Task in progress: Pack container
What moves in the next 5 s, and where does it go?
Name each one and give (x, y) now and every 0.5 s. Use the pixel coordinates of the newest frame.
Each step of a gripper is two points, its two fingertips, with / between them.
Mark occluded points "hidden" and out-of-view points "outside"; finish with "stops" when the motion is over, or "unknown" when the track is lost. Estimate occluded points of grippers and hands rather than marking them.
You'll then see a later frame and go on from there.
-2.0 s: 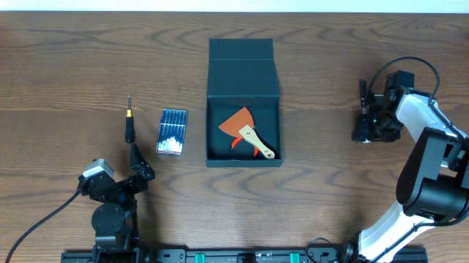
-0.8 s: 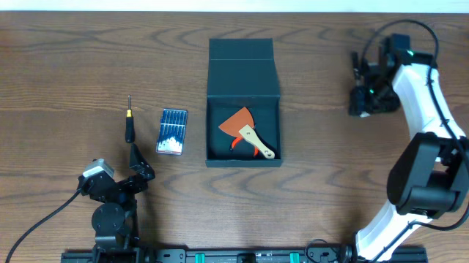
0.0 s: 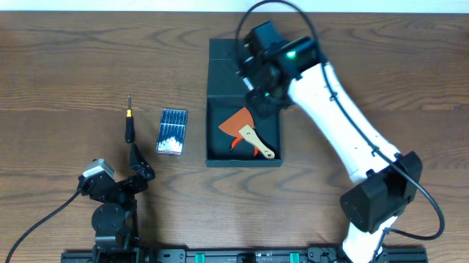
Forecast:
small black-handled hammer: (249, 85) (230, 102) (234, 121) (237, 127) (237, 129) stops
robot's left gripper: (98, 159)/(133, 145) (98, 159)/(133, 145) (98, 159)/(133, 145) (98, 159)/(133, 145) (98, 159)/(133, 145) (98, 159)/(133, 145) (98, 159)/(133, 145) (98, 159)/(133, 145) (105, 156)/(140, 145) (108, 144)/(146, 134) (117, 115)/(156, 109)
robot's right gripper: (255, 114)/(272, 102) (244, 134)/(260, 120) (249, 149)/(264, 136) (251, 154)/(266, 142) (251, 156)/(266, 144) (246, 157)/(268, 139) (234, 113)/(260, 95) (329, 35)/(375, 31) (359, 33)/(405, 36) stops

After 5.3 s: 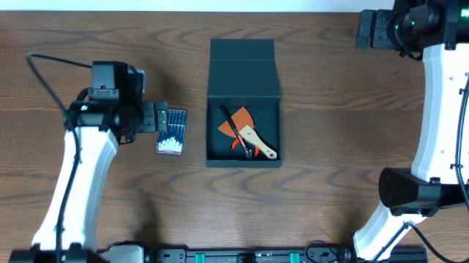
blue precision screwdriver set case: (171, 131) (171, 131) (171, 131) (171, 131) (171, 131) (172, 131) (169, 130) (164, 122) (168, 98) (211, 114) (230, 129)
robot's left gripper: (128, 116)/(165, 115) (143, 128)/(177, 127) (153, 132)/(186, 135) (154, 129)/(186, 132) (156, 130)/(187, 132) (164, 131)/(185, 132) (162, 135)/(182, 136) (153, 118)/(175, 120) (156, 92)/(181, 94) (205, 108)/(229, 114) (226, 124)/(248, 129)

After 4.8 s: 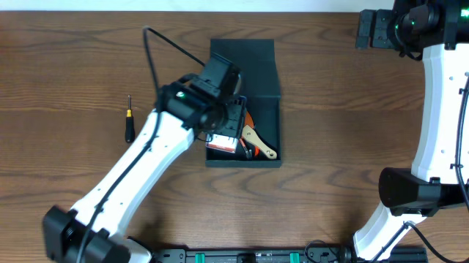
blue precision screwdriver set case: (227, 124) (235, 136) (237, 135) (231, 133) (226, 132) stops
robot's left gripper: (219, 118)/(242, 123) (228, 129)/(250, 133) (230, 131)/(251, 134) (221, 126)/(242, 128) (218, 124)/(243, 127) (223, 116)/(251, 119) (146, 90)/(186, 88) (89, 105)/(129, 101) (105, 114)/(141, 112) (118, 136)/(151, 135) (119, 134)/(151, 133)

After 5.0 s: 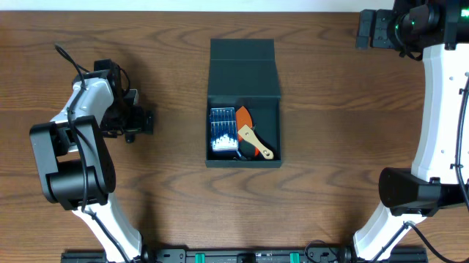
black and yellow screwdriver: (130, 120) (130, 120) (130, 120) (133, 120) (162, 111) (192, 101) (221, 92) hidden hidden hidden (238, 131)
robot's left gripper: (119, 134)/(151, 133) (121, 132)/(150, 131) (128, 133)/(143, 132) (134, 133)/(138, 132) (132, 129)/(136, 128) (141, 90)/(145, 90) (222, 108)/(226, 109) (256, 140)/(259, 140) (249, 139)/(252, 139) (244, 136)/(255, 138) (244, 135)/(260, 138)

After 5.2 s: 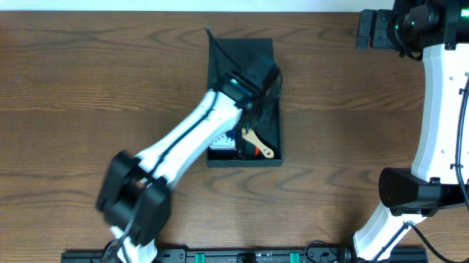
dark box with hinged lid: (243, 104) (243, 104) (243, 104) (243, 104) (243, 104) (243, 104) (243, 104) (243, 103) (243, 103) (243, 102) (242, 93)
robot's left gripper: (252, 112)/(270, 115) (182, 49)/(183, 49) (171, 55)/(172, 55) (176, 70)/(176, 70) (184, 88)/(185, 88) (192, 92)/(192, 92) (196, 91)/(196, 91) (206, 98)/(207, 97) (209, 91)/(209, 91) (211, 89)/(211, 89) (210, 80)/(211, 80)
robot's right gripper: (359, 33)/(405, 36) (359, 27)/(405, 30) (349, 41)/(349, 41) (312, 95)/(312, 95) (304, 98)/(304, 98) (289, 109)/(289, 109) (285, 103)/(285, 103) (282, 94)/(282, 94) (275, 90)/(275, 90) (275, 88)/(275, 88) (274, 80)/(274, 80)

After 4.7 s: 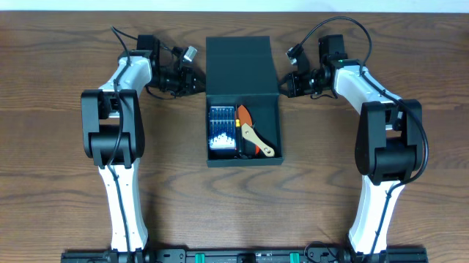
dark box with hinged lid: (243, 102) (241, 87) (243, 91) (246, 120) (246, 129) stops
robot's left gripper: (211, 87)/(211, 87) (210, 76)/(210, 76) (207, 59)/(208, 59) (211, 78)/(211, 78) (221, 93)/(221, 93) (225, 106)/(227, 107) (183, 81)/(218, 84) stops
robot's right gripper: (274, 88)/(274, 88) (274, 70)/(274, 70) (275, 57)/(275, 57) (276, 73)/(276, 73) (290, 73)/(290, 73) (307, 82)/(329, 81) (310, 84)/(346, 79) (311, 84)/(346, 79) (311, 84)/(346, 79) (314, 77)/(352, 72) (373, 81)/(436, 70)

